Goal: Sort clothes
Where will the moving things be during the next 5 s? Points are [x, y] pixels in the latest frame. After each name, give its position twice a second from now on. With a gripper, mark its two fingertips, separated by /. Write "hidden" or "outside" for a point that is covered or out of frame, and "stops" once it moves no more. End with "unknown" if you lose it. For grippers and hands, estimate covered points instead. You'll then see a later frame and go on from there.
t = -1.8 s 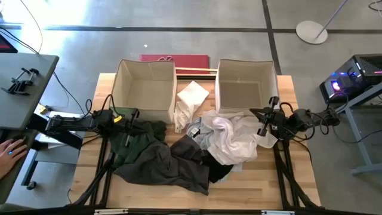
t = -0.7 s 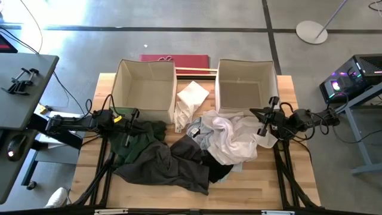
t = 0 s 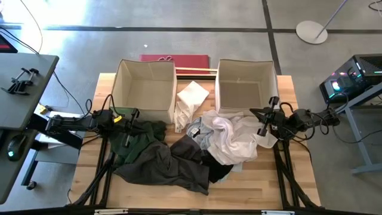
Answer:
white shirt: [235, 136] [235, 136] [235, 136] [235, 136] [235, 136] [235, 136] [235, 137] [232, 136] [228, 122] [256, 76] [265, 69]
robot's left gripper: [149, 131]/[149, 131] [149, 131]/[149, 131] [149, 132]/[149, 132] [150, 126]/[150, 126] [142, 125]/[142, 125] [142, 119]/[142, 119] [141, 125]/[141, 125] [143, 127]/[143, 127] [143, 131]/[143, 131] stops
robot's right gripper: [250, 109]/[250, 109] [250, 109]/[250, 109] [250, 109]/[250, 109] [266, 108]/[266, 108] [256, 111]/[256, 111] [234, 135]/[233, 128] [230, 148]/[235, 138] [227, 143]/[228, 142] [228, 126]/[228, 125] [266, 53]/[268, 52] [271, 53]/[272, 53]

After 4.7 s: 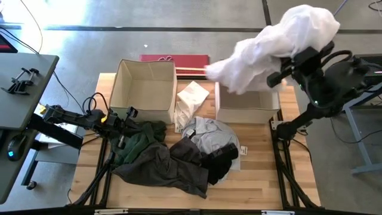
white shirt: [276, 51] [257, 78] [241, 92] [243, 94] stops
small cream cloth: [189, 104] [189, 104] [189, 104] [189, 104] [189, 104] [189, 104] [189, 104] [189, 105] [196, 99] [249, 69] [247, 76]
robot's left gripper: [143, 131]/[143, 131] [141, 130]/[141, 130] [142, 129]/[142, 129] [142, 129]/[142, 129] [144, 122]/[144, 122] [144, 121]/[144, 121] [145, 122]/[145, 122] stops
robot's right gripper: [278, 44]/[279, 43] [254, 59]/[255, 58] [236, 94]/[237, 93] [238, 101]/[243, 99] [243, 83]/[251, 79] [189, 101]/[192, 92] [183, 108]/[187, 100] [187, 109]/[187, 108] [204, 89]/[204, 89] [254, 66]/[254, 66] [233, 94]/[233, 94]

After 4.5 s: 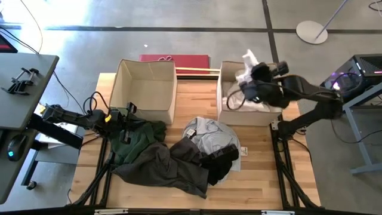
small cream cloth: [249, 69] [247, 76] [245, 84] [244, 88] [244, 88] [244, 88] [244, 88] hidden hidden [244, 88] hidden
light blue shirt: [213, 143] [213, 143] [213, 143] [213, 143] [213, 143] [213, 144] [208, 142] [209, 107] [231, 81] [223, 91] [248, 75]
small black garment: [218, 163] [218, 163] [218, 163] [218, 163] [218, 163] [218, 163] [216, 160] [215, 141] [218, 136] stops
robot's left gripper: [146, 122]/[146, 122] [147, 122]/[147, 122] [148, 121]/[148, 121] [148, 121]/[148, 121] [147, 118]/[147, 118] [147, 117]/[147, 117] [147, 118]/[147, 118] [147, 118]/[147, 118] [147, 118]/[147, 118] [139, 115]/[139, 115] [158, 116]/[158, 117]
robot's right gripper: [254, 66]/[254, 66] [233, 94]/[233, 94] [234, 94]/[238, 91] [227, 89]/[232, 83] [205, 138]/[207, 130] [206, 140]/[210, 131] [202, 138]/[202, 138] [217, 77]/[218, 77] [262, 20]/[263, 20] [241, 59]/[241, 58] outside

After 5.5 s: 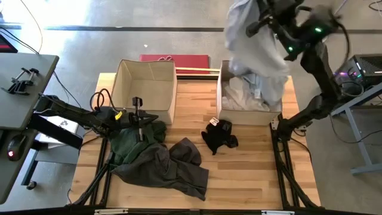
light blue shirt: [256, 52] [253, 67] [251, 83] [248, 95] stops
robot's right gripper: outside [251, 34]/[251, 34] [263, 42]/[264, 42] [238, 97]/[238, 97] [239, 104]/[241, 102] [245, 93]/[252, 87] [246, 79]/[252, 75] [240, 92]/[240, 92] [247, 90]/[247, 89] [255, 101]/[261, 96] [252, 105]/[257, 101]

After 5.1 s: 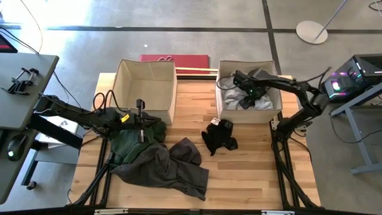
small black garment: [219, 136] [219, 136] [219, 136] [216, 136] [212, 137] [208, 136] [204, 135] [200, 133] [200, 137] stops
robot's left gripper: [161, 119]/[161, 119] [162, 120]/[162, 120] [162, 120]/[162, 120] [161, 119]/[161, 119] [161, 123]/[161, 123] [164, 122]/[164, 122] [181, 119]/[182, 129] [192, 119]/[192, 134] [201, 124]/[201, 138] [203, 131]/[202, 139] [202, 135]/[202, 136]
robot's right gripper: [252, 102]/[258, 97] [249, 82]/[259, 76] [222, 134]/[224, 122] [220, 142]/[220, 134] [215, 142]/[215, 142] [211, 130]/[211, 130] [205, 128]/[205, 128] [203, 129]/[203, 129] [201, 132]/[201, 132] [199, 134]/[199, 134] [199, 136]/[200, 131]

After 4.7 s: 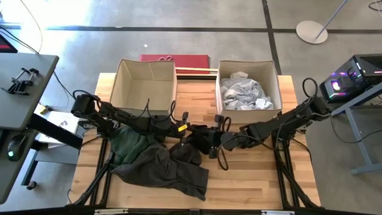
small black garment: [201, 139] [200, 138] [199, 136] [193, 121] [176, 90] [156, 76] [149, 88] [146, 94] stops
robot's left gripper: [203, 133]/[202, 137] [202, 135]/[202, 136] [200, 133]/[200, 134] [195, 120]/[195, 121] [176, 88]/[177, 89] [146, 63]/[147, 64] [146, 79]/[147, 79] [146, 87]/[147, 88] [147, 88]/[150, 91] [144, 81]/[150, 86] [146, 82]/[151, 89]
robot's right gripper: [199, 134]/[199, 133] [200, 138]/[202, 129] [213, 136]/[216, 125] [215, 144]/[218, 133] stops

